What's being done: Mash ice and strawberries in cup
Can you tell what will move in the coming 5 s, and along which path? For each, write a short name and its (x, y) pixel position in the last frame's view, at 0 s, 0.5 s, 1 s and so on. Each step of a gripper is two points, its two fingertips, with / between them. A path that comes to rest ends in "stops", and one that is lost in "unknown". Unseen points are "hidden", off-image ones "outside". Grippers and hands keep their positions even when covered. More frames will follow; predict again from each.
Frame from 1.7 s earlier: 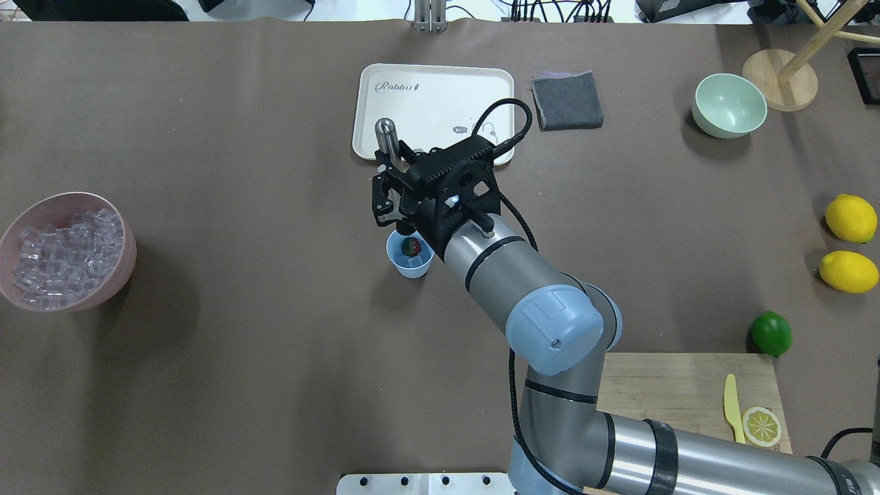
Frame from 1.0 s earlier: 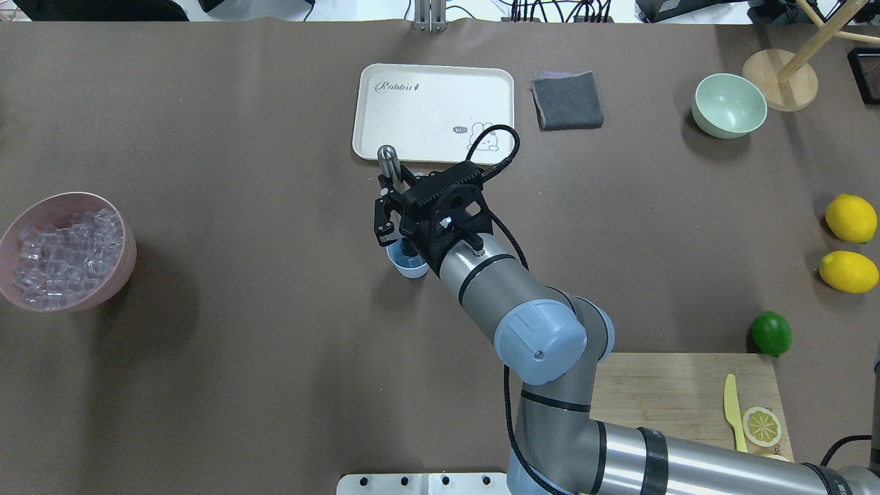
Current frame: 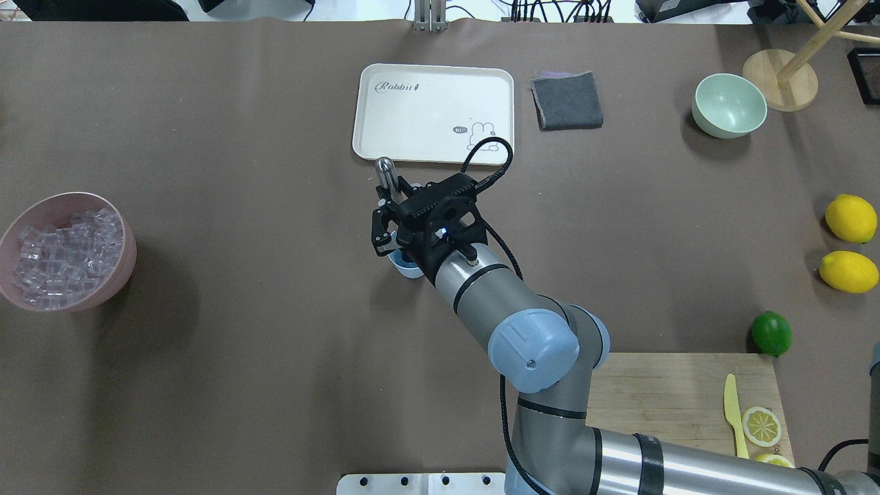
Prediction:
steel muddler with black tip: (397, 214) (427, 158) (485, 126) (544, 128) (586, 146) (628, 165) (649, 182) (684, 186) (720, 192) (724, 200) (702, 217)
robot's right gripper: (380, 186)/(396, 178) (396, 132)/(412, 123) (468, 94)/(482, 87) (556, 79)/(569, 75) (609, 95)/(622, 93) (626, 124)/(638, 124) (624, 155)/(636, 154) (678, 154)/(689, 154) (703, 163)/(714, 163) (698, 176)/(710, 175) (683, 188)/(699, 187)

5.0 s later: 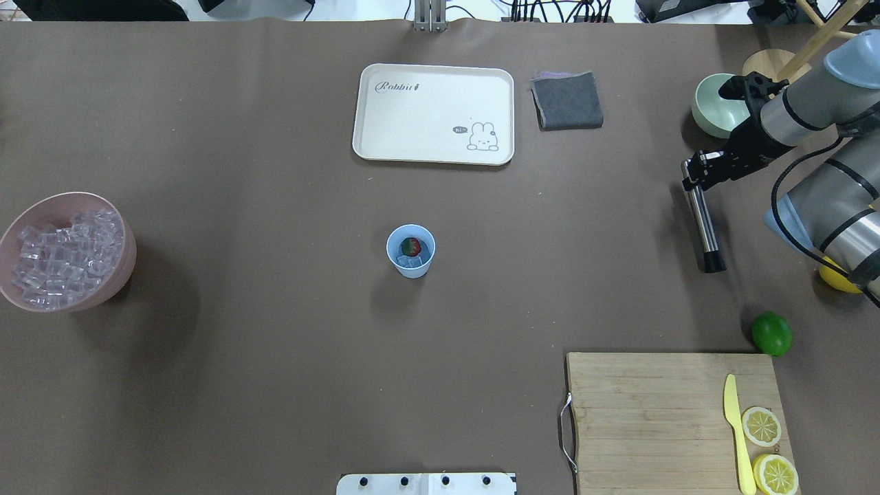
robot's right gripper: (682, 188)/(699, 188) (679, 183)/(706, 183) (722, 133)/(761, 135) (801, 94)/(847, 96) outside outside outside outside outside outside (873, 126)/outside

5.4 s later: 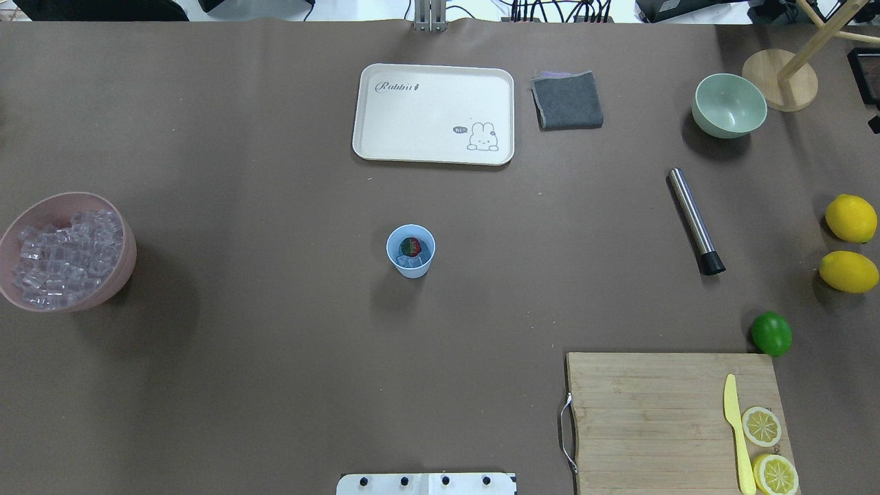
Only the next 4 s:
robot's right gripper: (873, 129)/outside outside outside outside outside (878, 126)/outside (876, 126)/outside (874, 128)/outside outside

